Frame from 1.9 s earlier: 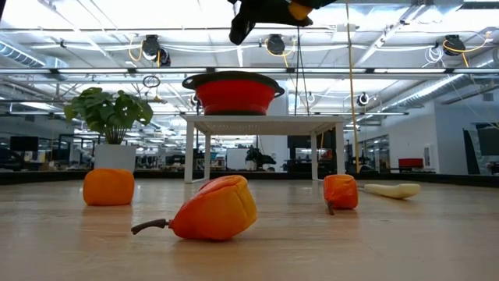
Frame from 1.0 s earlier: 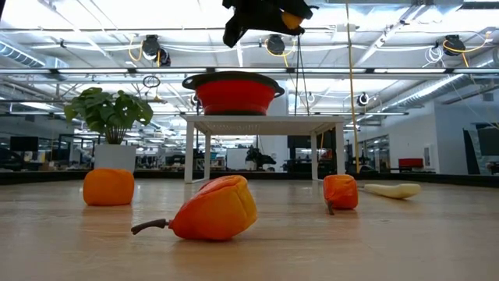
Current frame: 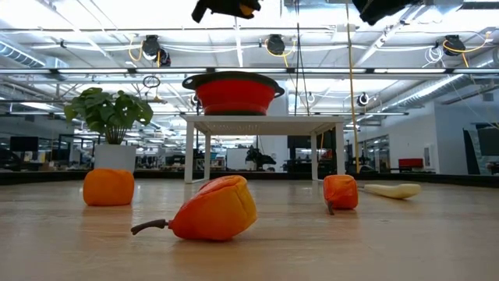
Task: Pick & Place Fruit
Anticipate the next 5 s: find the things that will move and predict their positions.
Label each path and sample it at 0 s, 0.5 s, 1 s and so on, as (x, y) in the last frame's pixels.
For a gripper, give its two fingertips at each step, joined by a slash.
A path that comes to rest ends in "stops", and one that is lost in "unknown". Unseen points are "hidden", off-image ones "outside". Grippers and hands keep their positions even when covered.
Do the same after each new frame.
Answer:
yellow toy fruit: (246, 8) (238, 38) hidden hidden hidden hidden hidden hidden hidden hidden hidden
robot's left gripper: (254, 15)/(259, 9) (247, 41)/(251, 37) (238, 69)/(242, 66) (247, 81)/(251, 78) (247, 83)/(252, 79) (246, 90)/(251, 87) (245, 90)/(251, 86) (242, 79)/(251, 73) (237, 38)/(243, 30) (229, 28)/(235, 16) (211, 30)/(221, 15)
robot's right gripper: (364, 20)/(364, 20) (334, 29)/(334, 29) (330, 34)/(330, 34) (354, 21)/(354, 21) (371, 20)/(371, 20) (372, 21)/(372, 21) (372, 21)/(372, 21) (372, 21)/(372, 21) (380, 16)/(380, 16) (390, 18)/(390, 18) (399, 16)/(399, 16)

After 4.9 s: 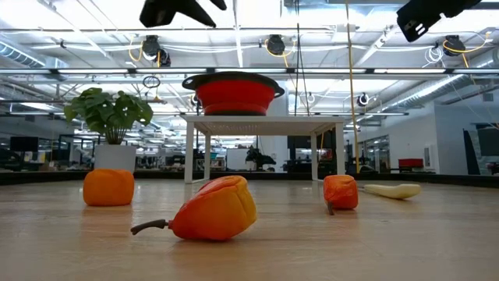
toy orange: (108, 187) (108, 187) (108, 187) (108, 187) (108, 187) (108, 187) (108, 187) (108, 187) (108, 187) (108, 187) (128, 157)
robot's left gripper: (216, 27)/(225, 12) (198, 58)/(210, 42) (186, 98)/(198, 85) (165, 106)/(176, 97) (150, 110)/(167, 95) (114, 138)/(140, 125) (118, 150)/(146, 137) (90, 185)/(119, 183) (81, 205)/(114, 210) (94, 202)/(120, 205) (102, 196)/(119, 196)
robot's right gripper: (398, 17)/(398, 17) (406, 39)/(406, 39) (415, 39)/(415, 39) (392, 47)/(392, 47) (389, 60)/(389, 60) stops

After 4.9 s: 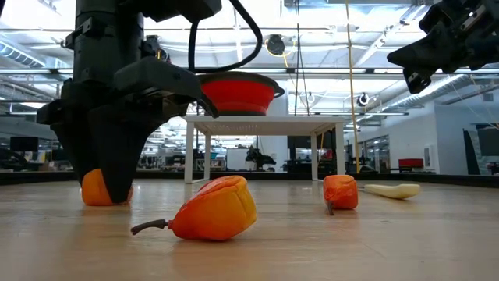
toy orange: (107, 187) (213, 36) hidden hidden hidden hidden hidden hidden hidden hidden hidden
robot's left gripper: (98, 202)/(116, 204) (211, 80)/(224, 56) outside outside outside outside outside outside outside outside outside

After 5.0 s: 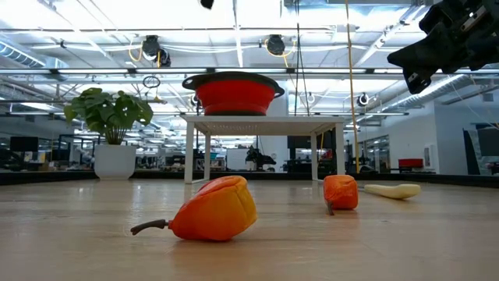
toy orange: hidden (256, 39) (249, 50) (241, 64) (236, 73) hidden hidden hidden hidden hidden hidden
robot's left gripper: outside (262, 34)/(269, 24) (249, 56)/(255, 49) (244, 67)/(249, 62) (240, 76)/(245, 72) (236, 81)/(241, 77) (241, 77)/(247, 73) (242, 87)/(248, 83) (235, 60)/(244, 54) (212, 16)/(219, 2) (164, 4)/outside

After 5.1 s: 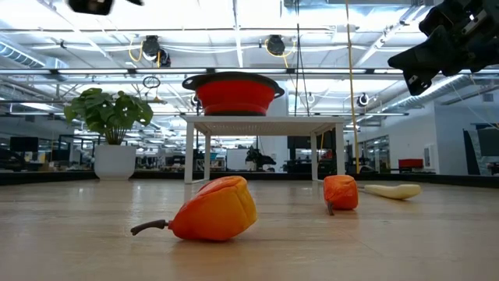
robot's left gripper: (144, 6)/outside (35, 0)/outside outside outside outside outside outside outside outside outside outside

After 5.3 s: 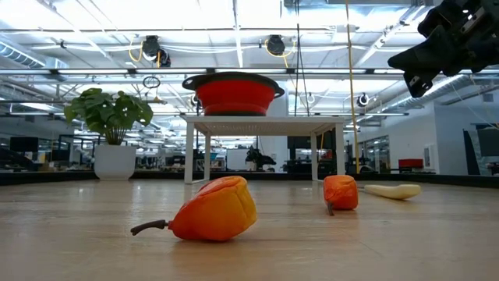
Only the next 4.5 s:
red toy fruit: hidden (12, 27) (95, 0) hidden hidden hidden hidden hidden hidden (243, 1)
robot's left gripper: outside outside (103, 5)/outside outside outside outside outside outside outside (244, 2)/outside

